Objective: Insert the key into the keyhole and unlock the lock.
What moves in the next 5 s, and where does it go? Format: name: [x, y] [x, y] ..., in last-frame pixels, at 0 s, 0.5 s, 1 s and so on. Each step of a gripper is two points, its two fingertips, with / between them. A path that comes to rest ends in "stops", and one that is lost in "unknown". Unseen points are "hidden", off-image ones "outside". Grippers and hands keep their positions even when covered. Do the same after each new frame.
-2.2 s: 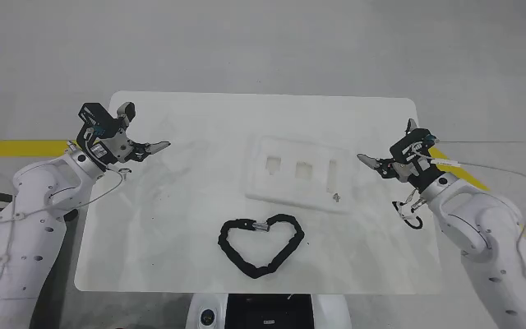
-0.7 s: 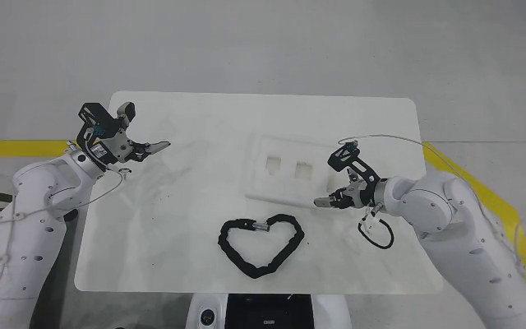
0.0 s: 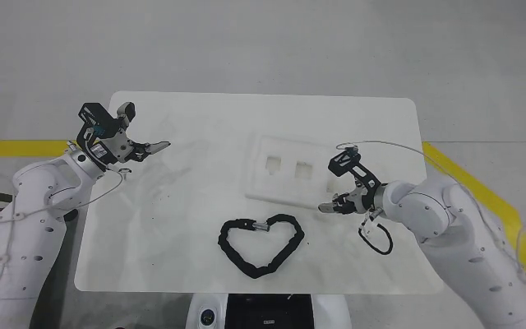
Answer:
small metal key: [336, 198] [336, 198] [336, 198] [336, 198] [338, 196] [341, 191] [345, 186] [347, 184] stops
robot's left gripper: [132, 104]/[170, 146] [132, 104]/[170, 146] [132, 104]/[170, 146] [132, 104]/[170, 146] [132, 104]/[170, 146] [132, 104]/[170, 146] [132, 104]/[170, 146] [132, 104]/[170, 146] [132, 104]/[170, 146] [181, 129]/[205, 181] [237, 183]/[235, 242]
robot's right gripper: [317, 210]/[353, 184] [310, 212]/[347, 191] [318, 204]/[339, 194] [327, 200]/[339, 195] [335, 196]/[336, 196] [351, 188]/[352, 187] [348, 182]/[349, 182] [344, 185]/[345, 185] [348, 182]/[349, 181] stops

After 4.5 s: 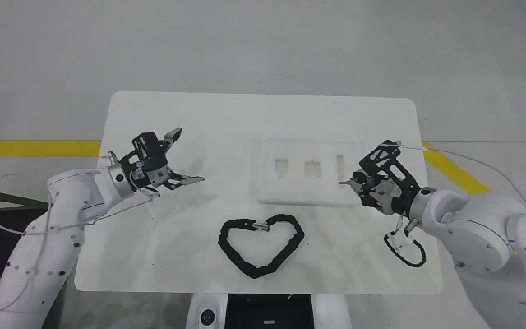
small metal key: [348, 183] [348, 183] [348, 183] [348, 183] [348, 183] [348, 183] [348, 183] [348, 183] [348, 183] [340, 187] [314, 197]
black chain lock: [261, 243] [261, 243] [261, 243] [261, 243] [261, 243] [261, 243] [261, 243] [261, 243] [262, 243] [259, 238] [251, 227]
robot's left gripper: [181, 129]/[205, 181] [237, 183]/[235, 242] [256, 206]/[243, 260] [261, 203]/[245, 252] [265, 211]/[247, 261] [266, 213]/[251, 255] [264, 218]/[257, 241] [260, 217]/[256, 235] [261, 220]/[259, 229] [259, 212]/[258, 222] [246, 186]/[247, 197]
robot's right gripper: [348, 182]/[349, 181] [348, 182]/[349, 181] [348, 182]/[349, 181] [348, 182]/[349, 181] [348, 182]/[349, 181] [348, 182]/[349, 181] [348, 182]/[349, 181] [348, 182]/[349, 181] [348, 182]/[349, 181] [344, 184]/[344, 183] [317, 196]/[317, 195]

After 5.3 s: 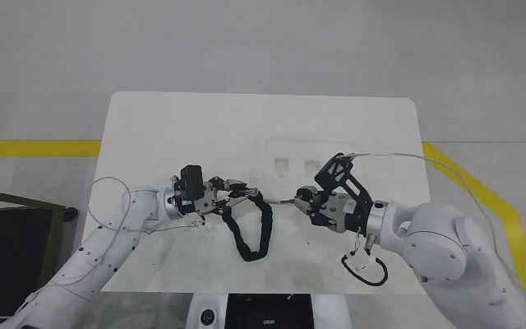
small metal key: [291, 202] [274, 196] [271, 197] [265, 199] [266, 200] [265, 199] [265, 197] [264, 196] [263, 196] [267, 197] [275, 213]
robot's left gripper: [247, 185]/[249, 196] [248, 183]/[249, 193] [242, 176]/[245, 186] [242, 183]/[244, 194] [247, 189]/[249, 200] [248, 190]/[249, 201] [248, 190]/[249, 201] [248, 190]/[249, 201] [248, 190]/[249, 201] [248, 190]/[249, 201] [244, 191]/[245, 202]
robot's right gripper: [293, 200]/[293, 200] [275, 195]/[275, 195] [275, 196]/[275, 195] [266, 201]/[266, 200] [271, 198]/[271, 198] [267, 199]/[268, 199] [266, 196]/[267, 195] [267, 195]/[268, 194] [264, 195]/[265, 195] [265, 198]/[266, 198] [278, 215]/[278, 214]

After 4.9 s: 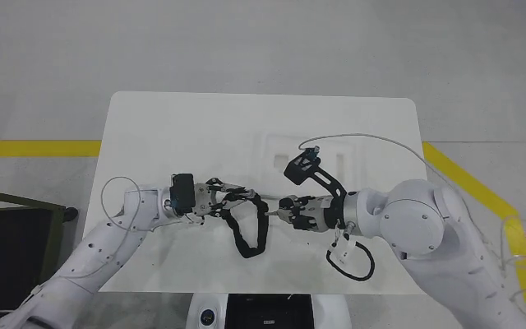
small metal key: [275, 213] [276, 213] [272, 216] [262, 219] [258, 218] [256, 216] [256, 215] [255, 215] [255, 214] stops
robot's left gripper: [246, 188]/[247, 199] [244, 202]/[243, 213] [246, 200]/[246, 211] [242, 206]/[242, 217] stops
robot's right gripper: [277, 213]/[277, 213] [278, 213]/[279, 212] [274, 216]/[275, 216] [263, 221]/[263, 220] [261, 217]/[261, 216] [259, 216]/[259, 216] [259, 215]/[259, 215] [258, 215]/[259, 215] [257, 212]/[258, 212] [258, 208]/[258, 207] [257, 207]/[258, 206]

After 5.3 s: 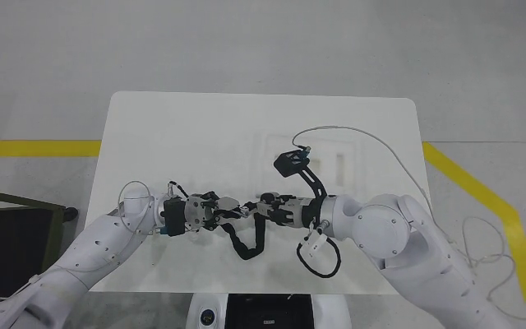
small metal key: [254, 210] [253, 211] [252, 210] [251, 209] [250, 208] [252, 206] [253, 204] [254, 204] [254, 204] [254, 205] [253, 198]
robot's left gripper: [240, 208]/[241, 216] [240, 208]/[241, 216] [241, 205]/[242, 213] [239, 204]/[240, 212] [239, 205]/[240, 214] [237, 203]/[239, 212] [232, 198]/[233, 206] [234, 202]/[235, 210] [235, 202]/[236, 211] [236, 202]/[237, 211] [231, 198]/[232, 206]
robot's right gripper: [256, 207]/[257, 206] [255, 209]/[256, 208] [255, 209]/[255, 209] [253, 210]/[254, 209] [250, 208]/[251, 208] [240, 212]/[260, 200] [265, 201]/[268, 199] [264, 202]/[264, 202] [262, 202]/[262, 202] [261, 203]/[261, 203] [269, 200]/[270, 200]

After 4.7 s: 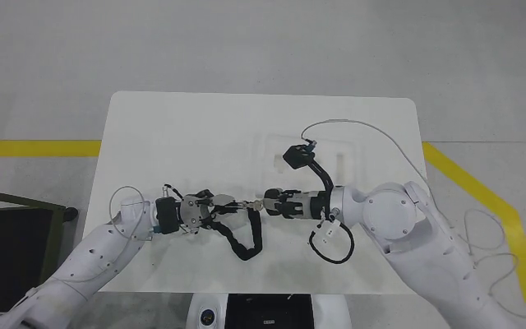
small metal key: [254, 205] [252, 194] [253, 195] [254, 200] [255, 201] [258, 200] [260, 200] [260, 202] [259, 202] [259, 201] [235, 186]
robot's left gripper: [236, 202]/[237, 211] [233, 193]/[234, 201] [234, 195]/[234, 203] [235, 199]/[235, 207] [235, 200]/[235, 208] [239, 201]/[238, 208] [241, 201]/[240, 208] [240, 199]/[240, 206] [239, 200]/[239, 208] [239, 203]/[239, 212] [223, 192]/[223, 201]
robot's right gripper: [261, 203]/[261, 202] [270, 204]/[270, 203] [264, 216]/[278, 177] [267, 231]/[277, 174] [273, 234]/[275, 170] [269, 231]/[269, 165] [259, 215]/[258, 181] [256, 211]/[255, 197] [253, 204]/[253, 203] [253, 202]/[253, 201] [254, 222]/[261, 180]

